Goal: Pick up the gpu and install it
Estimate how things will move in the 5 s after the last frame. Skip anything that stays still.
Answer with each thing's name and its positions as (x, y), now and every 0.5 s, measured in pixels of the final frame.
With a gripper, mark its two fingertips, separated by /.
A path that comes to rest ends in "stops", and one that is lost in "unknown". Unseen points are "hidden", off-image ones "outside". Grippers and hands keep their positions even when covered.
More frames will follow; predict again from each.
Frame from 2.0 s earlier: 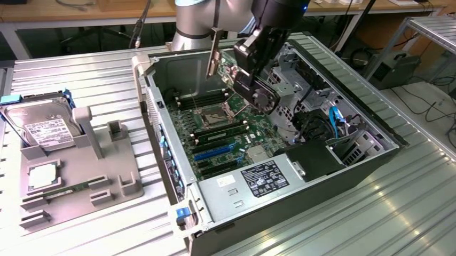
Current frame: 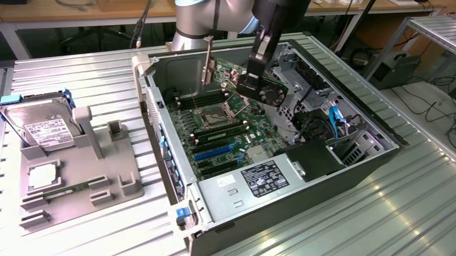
graphics card with black fan: (247, 82) (247, 81) (246, 81) (246, 82) (245, 83) (244, 84) (243, 87) (242, 91) (238, 99) (233, 107) (227, 117)
gripper: (255, 79)/(252, 84) (255, 79)/(253, 84) (254, 79)/(254, 84) (254, 79)/(254, 85) (254, 79)/(255, 85) (253, 79)/(255, 85) (252, 81)/(254, 87) (250, 84)/(253, 90) (248, 89)/(252, 95) (244, 98)/(247, 104) (237, 108)/(240, 114)

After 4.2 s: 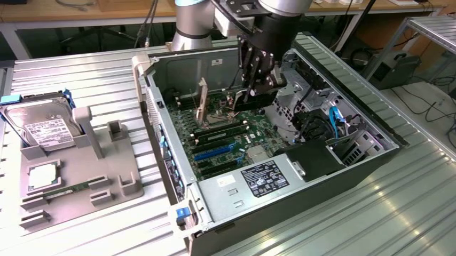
graphics card with black fan: (237, 102) (231, 111) (226, 118) (223, 122) (219, 126) (216, 130) (215, 133) (214, 135) (214, 137) stops
gripper: (247, 92)/(250, 98) (240, 102)/(244, 108) (234, 110)/(238, 116) (229, 116)/(232, 122) (227, 120)/(230, 126) (225, 124)/(228, 130) (223, 127)/(226, 133) (222, 131)/(225, 137) (220, 134)/(223, 140) stops

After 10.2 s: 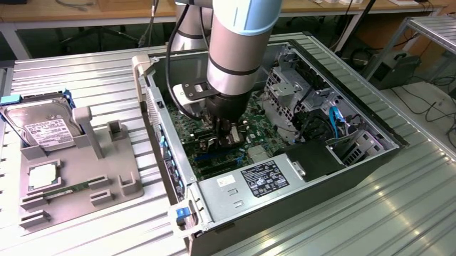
gripper: (217, 140)/(220, 146) (216, 141)/(219, 147) (216, 141)/(219, 147) (216, 137)/(220, 146) (217, 131)/(221, 140) (219, 131)/(220, 134) (219, 133)/(219, 133) (219, 133)/(219, 133) (219, 133)/(219, 133) (218, 133)/(219, 133) (214, 134)/(214, 134)

